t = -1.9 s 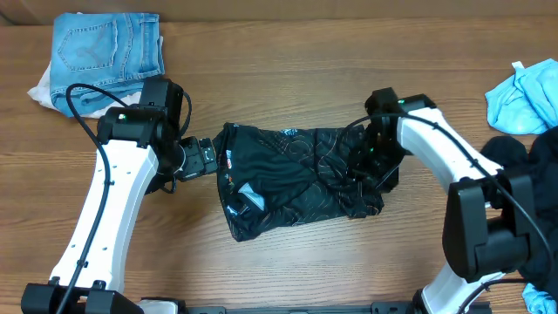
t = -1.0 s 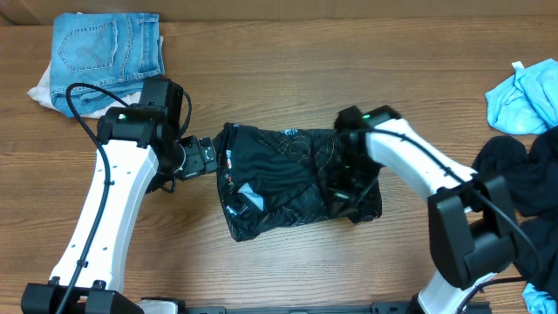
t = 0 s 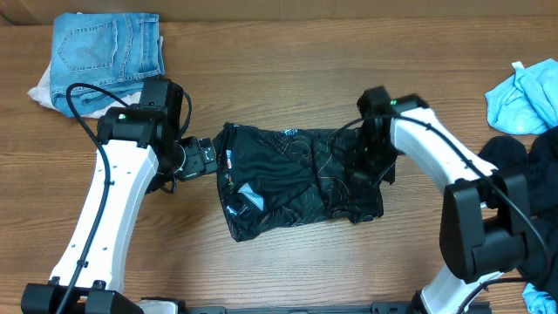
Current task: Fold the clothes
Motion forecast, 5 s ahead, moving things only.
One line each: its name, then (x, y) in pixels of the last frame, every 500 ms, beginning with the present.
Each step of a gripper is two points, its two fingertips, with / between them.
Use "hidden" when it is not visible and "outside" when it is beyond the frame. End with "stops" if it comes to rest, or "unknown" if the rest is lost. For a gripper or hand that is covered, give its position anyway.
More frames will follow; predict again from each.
black patterned jersey: (296, 178) (296, 178) (296, 178) (296, 178) (296, 178) (296, 178) (296, 178) (296, 178) (297, 178) (296, 179) (273, 180)
robot's left gripper: (164, 184)/(208, 167) (164, 183)/(209, 167) (164, 184)/(208, 168) (164, 184)/(208, 168) (164, 184)/(208, 168) (178, 175)/(220, 160) (193, 187)/(230, 171) (207, 187)/(235, 170) (226, 182)/(247, 162) (249, 180)/(262, 167) (251, 180)/(251, 180)
robot's right gripper: (350, 189)/(354, 190) (331, 227)/(331, 227) (323, 150)/(333, 153) (316, 145)/(325, 148) (307, 133)/(315, 136) (337, 92)/(370, 109) (375, 89)/(414, 104) (403, 87)/(444, 104) stops

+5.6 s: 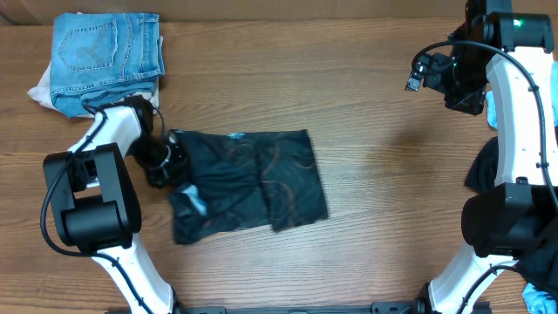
black patterned jersey: (245, 181) (236, 178) (251, 180) (263, 181) (272, 181) stops
robot's left gripper: (189, 183)/(189, 183) (188, 158)/(188, 158) (244, 167)/(244, 167) (260, 158)/(261, 158) (277, 168)/(280, 168) (296, 168)/(302, 168) (277, 164)/(317, 167) (193, 119)/(238, 106) (130, 135)/(171, 114) (136, 153)/(176, 134) (137, 154)/(177, 135)
robot's right gripper: (406, 91)/(448, 107) (400, 103)/(440, 119) (397, 108)/(437, 123) (393, 109)/(432, 125) (388, 117)/(425, 132) (387, 116)/(423, 132) (383, 114)/(418, 131) (352, 119)/(384, 129) (294, 139)/(322, 131) (272, 154)/(297, 141) (287, 145)/(291, 143)

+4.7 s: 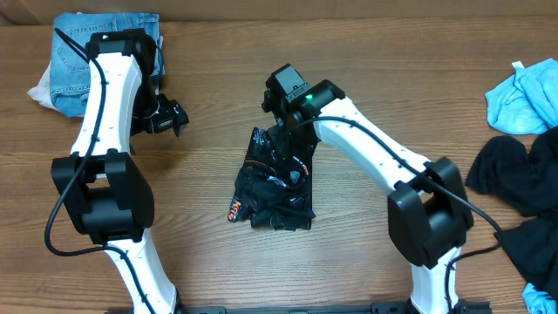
robot's right gripper: (273, 156)/(295, 144) (304, 136)/(306, 135) (333, 138)/(345, 135) (297, 154)/(314, 156) (244, 164)/(273, 174) (253, 157)/(278, 180) (251, 177)/(274, 200) (273, 193)/(284, 203) (314, 202)/(314, 202) (282, 197)/(302, 205) (241, 191)/(281, 205)

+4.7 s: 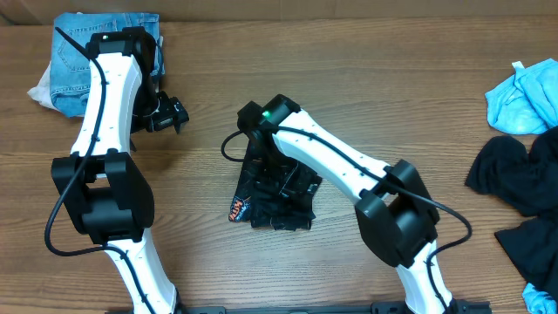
robot's right gripper: (271, 191)/(308, 205) (237, 201)/(278, 212) (253, 198)/(291, 201) (298, 208)/(298, 208) (310, 220)/(316, 220) (299, 214)/(334, 212) (300, 202)/(335, 200) (317, 206)/(351, 203) (337, 181)/(379, 185) (317, 164)/(343, 167) (311, 179)/(322, 181)

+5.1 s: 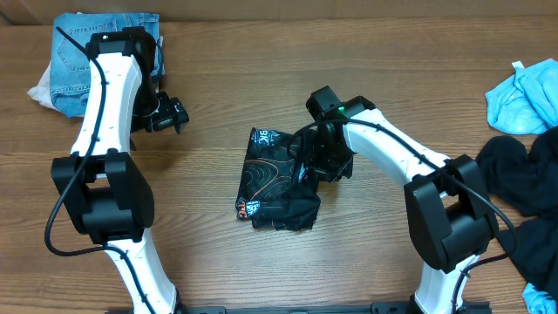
black patterned jersey: (280, 181) (290, 182) (308, 183) stops
robot's right gripper: (314, 179)/(320, 180) (350, 191)/(350, 191) (351, 186)/(388, 191) (308, 202)/(348, 200) (339, 218)/(353, 218) (339, 207)/(358, 208) (310, 207)/(337, 201) (337, 198)/(343, 197) (356, 201)/(362, 202) (326, 196)/(355, 192) (338, 204)/(342, 204)

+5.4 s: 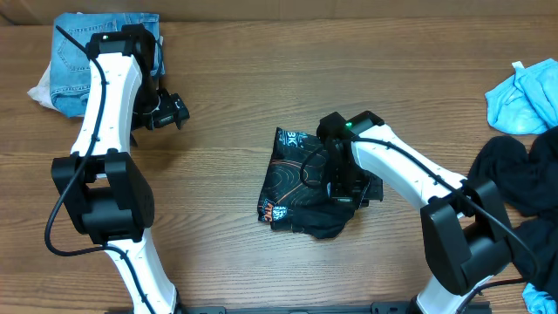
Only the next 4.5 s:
robot's left gripper: (138, 146)/(178, 128) (139, 146)/(179, 128) (145, 146)/(184, 127) (146, 146)/(185, 127) (184, 137)/(224, 126) (229, 129)/(269, 127) (270, 141)/(307, 142) (283, 146)/(295, 146) (290, 140)/(290, 140) (274, 138)/(280, 139)
robot's right gripper: (357, 210)/(357, 210) (358, 224)/(385, 228) (339, 185)/(377, 194) (320, 166)/(332, 168) (341, 171)/(356, 174) (345, 154)/(354, 157) (343, 146)/(349, 147) (350, 145)/(350, 145) (347, 153)/(347, 153) (355, 154)/(357, 154)

